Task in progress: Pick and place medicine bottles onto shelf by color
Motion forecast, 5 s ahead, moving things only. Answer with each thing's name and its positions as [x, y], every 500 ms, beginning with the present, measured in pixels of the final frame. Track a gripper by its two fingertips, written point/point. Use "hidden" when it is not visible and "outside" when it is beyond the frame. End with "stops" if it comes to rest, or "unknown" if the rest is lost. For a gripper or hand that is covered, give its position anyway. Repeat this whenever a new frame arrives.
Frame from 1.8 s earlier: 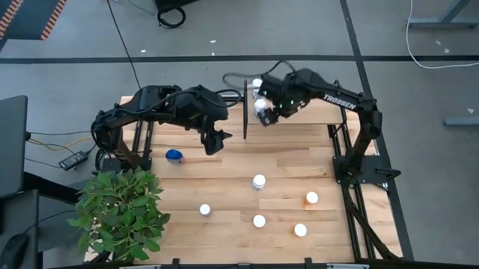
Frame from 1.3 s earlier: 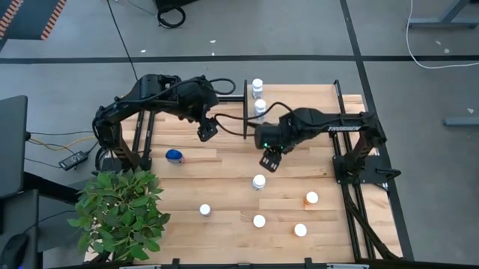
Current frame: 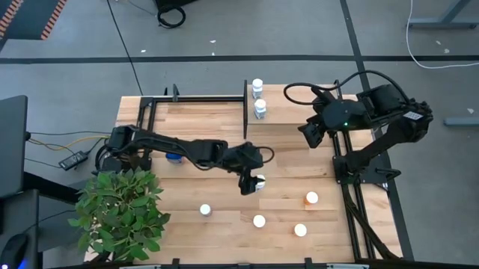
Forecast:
white medicine bottle: [258, 183] [258, 183] [259, 182] [263, 174] [267, 160] [269, 128] [265, 124] stops
robot's left gripper: [262, 166]/[264, 180] [261, 173]/[262, 187] [259, 172]/[260, 185] [259, 173]/[260, 183] [267, 152]/[268, 163] [264, 117]/[268, 128] stops
robot's right gripper: [299, 129]/[307, 122] [295, 133]/[303, 126] [294, 133]/[303, 127] [294, 133]/[303, 126] [299, 134]/[306, 125] [289, 126]/[296, 113] [269, 135]/[277, 117] [263, 134]/[272, 116] [263, 133]/[272, 118] stops

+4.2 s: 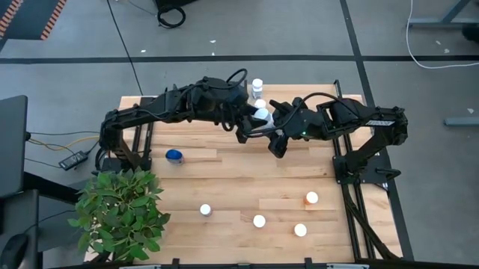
white medicine bottle: [264, 120] [264, 120] [264, 120] [266, 113] [270, 90] [268, 84] [271, 84] [275, 87] stops
robot's left gripper: [262, 113]/[266, 123] [261, 115]/[266, 124] [261, 115]/[265, 125] [255, 109]/[261, 122] [236, 90]/[242, 103] [226, 94]/[231, 109] [220, 99]/[225, 113] [221, 93]/[229, 105] [219, 90]/[227, 98] stops
robot's right gripper: [264, 133]/[272, 119] [261, 131]/[269, 117] [261, 131]/[268, 118] [264, 124]/[272, 112] [264, 97]/[276, 89] [266, 83]/[278, 78] [267, 86]/[278, 82] [271, 92]/[280, 86] stops

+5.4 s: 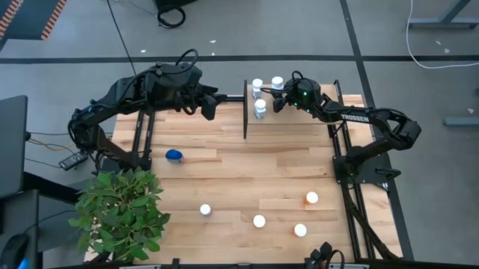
robot's left gripper: [218, 90]/[227, 96] [218, 91]/[227, 97] [218, 92]/[227, 99] [219, 94]/[227, 101] [219, 96]/[228, 103] [220, 98]/[228, 106] [221, 101]/[228, 110] [221, 101]/[228, 109] [221, 104]/[229, 112] [221, 103]/[229, 112] [221, 107]/[229, 116]
robot's right gripper: [271, 92]/[279, 87] [270, 97]/[278, 92] [271, 96]/[279, 90] [270, 95]/[279, 89] [270, 91]/[279, 85] [277, 82]/[286, 76] [291, 89]/[300, 85] [285, 99]/[295, 94] [282, 96]/[292, 91] stops

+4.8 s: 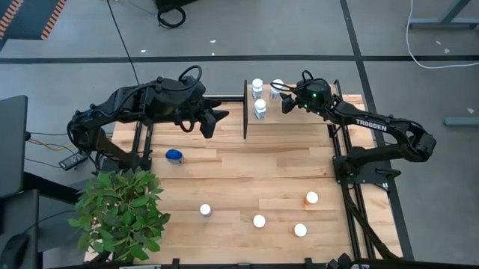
robot's left gripper: [221, 104]/[229, 113] [220, 110]/[227, 119] [211, 113]/[219, 123] [204, 125]/[210, 136] [225, 139]/[229, 151] [228, 147]/[232, 160] stops
robot's right gripper: [281, 93]/[290, 89] [281, 102]/[290, 97] [290, 111]/[299, 106] [292, 152]/[302, 147] [300, 186]/[313, 183] [304, 200]/[317, 196] [308, 200]/[321, 197] [307, 198]/[322, 196] [305, 193]/[321, 192] [306, 196]/[322, 196] [307, 196]/[322, 197]

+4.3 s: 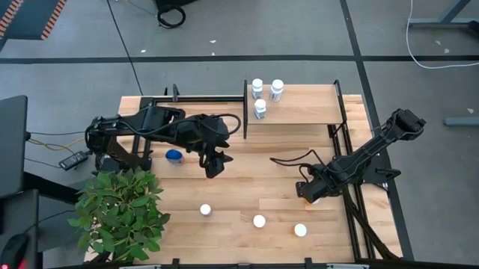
orange pill bottle with white cap: [311, 199] [311, 199] [311, 199] [311, 199] [311, 199] [309, 196] [302, 179] [295, 163] [290, 142] [287, 117] [282, 114]
robot's left gripper: [229, 146]/[232, 159] [229, 146]/[232, 159] [229, 146]/[232, 159] [229, 146]/[232, 159] [229, 146]/[232, 159] [229, 146]/[232, 159] [229, 146]/[232, 159] [227, 143]/[230, 156] [226, 143]/[230, 156] [226, 143]/[230, 156] [229, 135]/[233, 147]
robot's right gripper: [306, 195]/[323, 195] [306, 196]/[322, 197] [307, 196]/[321, 197] [305, 197]/[320, 199] [306, 198]/[320, 200] [307, 199]/[319, 200] [303, 199]/[315, 199] [287, 175]/[298, 174] [285, 140]/[296, 139] [282, 117]/[293, 118] [279, 115]/[290, 116]

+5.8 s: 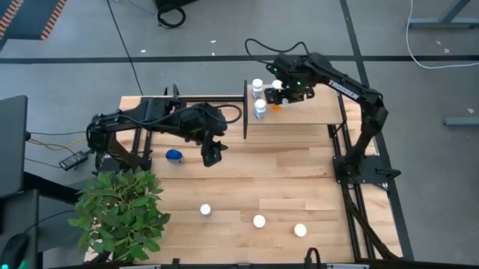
robot's left gripper: [224, 135]/[227, 148] [223, 136]/[226, 148] [224, 135]/[227, 148] [224, 135]/[227, 148] [224, 135]/[227, 148] [221, 136]/[224, 149] [221, 136]/[224, 149] [220, 137]/[223, 149] [219, 137]/[221, 150] [216, 136]/[219, 148] [203, 133]/[205, 146]
robot's right gripper: [276, 105]/[287, 103] [277, 108]/[288, 106] [278, 108]/[289, 106] [278, 106]/[289, 105] [277, 108]/[288, 107] [274, 110]/[286, 109] [275, 110]/[287, 109] [274, 111]/[287, 109] [272, 110]/[285, 108] [271, 114]/[284, 112] [264, 144]/[278, 139]

